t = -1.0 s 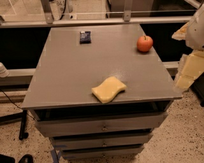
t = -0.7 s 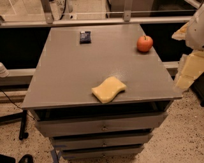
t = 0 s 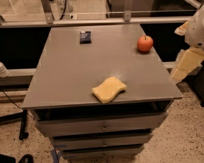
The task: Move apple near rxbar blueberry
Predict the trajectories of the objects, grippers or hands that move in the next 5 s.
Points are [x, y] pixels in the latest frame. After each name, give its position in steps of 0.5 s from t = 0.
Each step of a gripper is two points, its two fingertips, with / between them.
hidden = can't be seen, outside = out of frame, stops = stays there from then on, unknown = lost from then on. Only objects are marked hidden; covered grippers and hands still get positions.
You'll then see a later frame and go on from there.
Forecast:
red apple: [145, 44] [145, 44] [145, 44] [145, 44] [145, 44] [145, 44] [145, 43] [135, 37] [121, 32] [119, 31] [114, 28]
robot gripper with yellow fingers: [172, 81]/[175, 32] [163, 65]/[177, 27] [155, 52]/[175, 25] [147, 51]/[168, 29] [141, 52]/[160, 32] [139, 50]/[154, 34] [138, 46]/[143, 38] [128, 40]/[133, 31] [114, 35]/[119, 26] [113, 34]/[118, 26] [108, 32]/[113, 23]

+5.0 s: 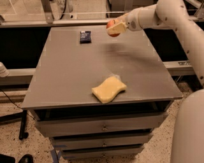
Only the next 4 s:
red apple: [114, 28] [108, 28] [104, 33] [101, 34] [98, 36] stops
robot gripper with yellow fingers: [108, 32]/[113, 23] [102, 32]/[107, 23] [98, 36]/[102, 27] [95, 38]/[99, 29] [92, 39]/[97, 30] [92, 38]/[96, 30] [92, 38]/[97, 29] [92, 39]/[105, 24] [96, 38]/[112, 22]

